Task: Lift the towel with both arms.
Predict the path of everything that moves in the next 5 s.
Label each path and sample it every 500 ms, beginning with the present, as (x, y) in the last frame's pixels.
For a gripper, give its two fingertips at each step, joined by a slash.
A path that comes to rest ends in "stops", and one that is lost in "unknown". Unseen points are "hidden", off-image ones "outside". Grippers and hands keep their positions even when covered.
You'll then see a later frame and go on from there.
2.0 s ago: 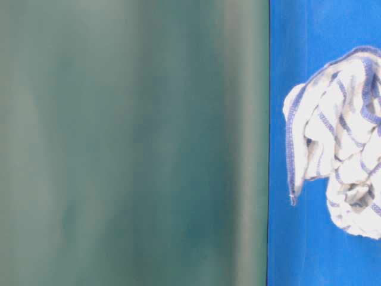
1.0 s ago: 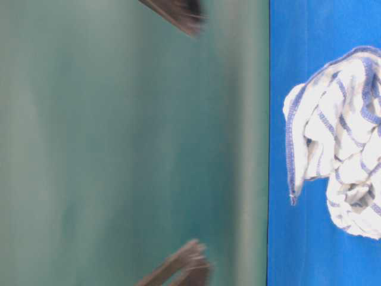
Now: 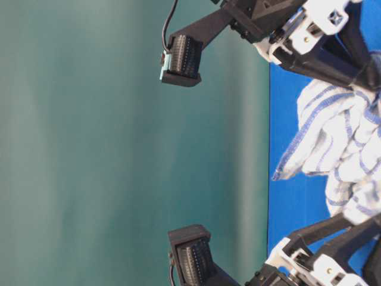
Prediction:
white towel with blue stripes: (351, 144) (254, 154) (157, 163) (37, 146) (12, 122) (59, 122) (320, 80) (351, 74) stops
right gripper (upper in image): (370, 88)/(377, 85) (242, 86)/(251, 79) (114, 84)/(126, 73) outside outside outside outside (106, 77)/(115, 71) (228, 52)/(245, 44) (323, 33)/(346, 25) (332, 36)/(345, 30)
left gripper (lower in image): (356, 214)/(380, 218) (243, 227)/(260, 230) (129, 239)/(140, 242) outside outside outside outside (122, 193)/(134, 192) (246, 159)/(272, 148) (343, 131)/(377, 115) (346, 127)/(370, 121)

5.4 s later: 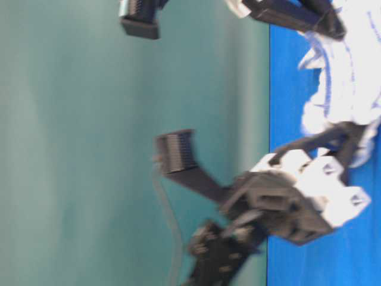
white towel with blue stripes: (351, 76) (205, 120) (36, 160) (7, 168) (7, 181) (72, 136) (194, 114) (317, 94) (344, 89) (344, 87) (344, 85)
right gripper (upper in image): (338, 38)/(344, 33) (169, 87)/(173, 83) outside outside outside outside outside (207, 64)/(218, 59) (300, 22)/(319, 15) (350, 9)/(371, 1) (364, 13)/(374, 8)
left gripper (lower in image): (348, 124)/(364, 126) (193, 155)/(208, 155) outside outside outside outside outside (204, 172)/(216, 175) (311, 159)/(341, 158) (357, 131)/(380, 131) (372, 119)/(380, 122)

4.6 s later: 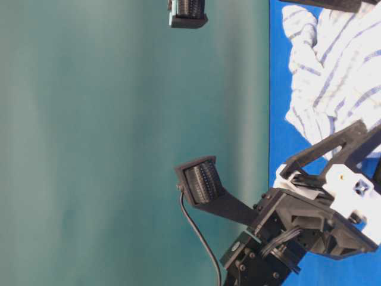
white towel with blue stripes: (344, 86) (344, 85) (305, 98) (203, 139) (115, 175) (74, 182) (42, 188) (299, 175) (344, 173) (344, 173) (344, 170)
right gripper (upper in image): (357, 9)/(377, 0) (366, 14)/(373, 10) (274, 29)/(280, 25) (112, 67)/(118, 62) (20, 85)/(26, 80) outside outside outside (92, 89)/(99, 84) (232, 82)/(243, 76) (347, 84)/(376, 81)
left gripper (lower in image): (362, 123)/(380, 124) (375, 117)/(380, 121) (312, 167)/(318, 172) (141, 204)/(147, 211) (22, 226)/(29, 234) outside outside outside (114, 232)/(121, 240) (250, 238)/(276, 250) (355, 223)/(380, 239)

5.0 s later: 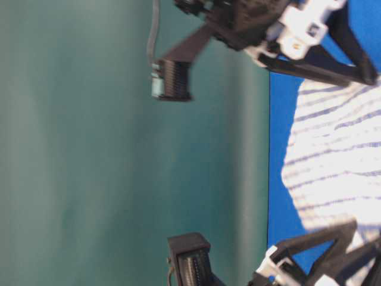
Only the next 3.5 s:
white towel with blue stripes: (344, 170) (342, 164) (329, 167) (154, 156) (39, 152) hidden (149, 178) (356, 164)
right gripper (upper in image): (347, 83)/(376, 80) (363, 93)/(367, 89) (296, 86)/(301, 82) (163, 83)/(168, 78) outside outside outside outside
left gripper (lower in image): (355, 223)/(380, 240) (368, 212)/(375, 214) (312, 227)/(319, 229) (179, 224)/(185, 227) outside outside outside outside

